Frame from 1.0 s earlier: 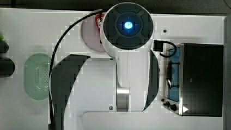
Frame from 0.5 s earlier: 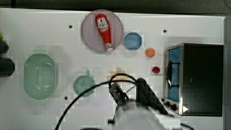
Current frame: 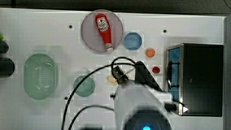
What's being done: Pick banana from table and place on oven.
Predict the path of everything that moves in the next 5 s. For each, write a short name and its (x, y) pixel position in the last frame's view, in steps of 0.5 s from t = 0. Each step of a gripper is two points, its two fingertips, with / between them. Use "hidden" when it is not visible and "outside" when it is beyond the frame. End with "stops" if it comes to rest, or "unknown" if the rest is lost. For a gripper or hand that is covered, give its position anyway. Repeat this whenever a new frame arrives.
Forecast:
peeled yellow toy banana: (119, 77) hidden hidden hidden hidden hidden hidden hidden (202, 82) hidden hidden
gripper: (133, 93)/(120, 74) (125, 91)/(115, 77) (122, 87)/(113, 75) (119, 83)/(110, 72) (119, 82)/(114, 75) (116, 79)/(112, 74) (120, 68)/(115, 62) (162, 69)/(157, 59) (212, 87)/(207, 79) (213, 96)/(203, 85) (206, 80)/(190, 68)

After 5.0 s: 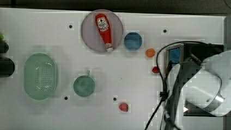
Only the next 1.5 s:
gripper: (205, 79)/(189, 67) (169, 71)/(151, 55) (134, 81)/(117, 58) (135, 95)/(122, 73)

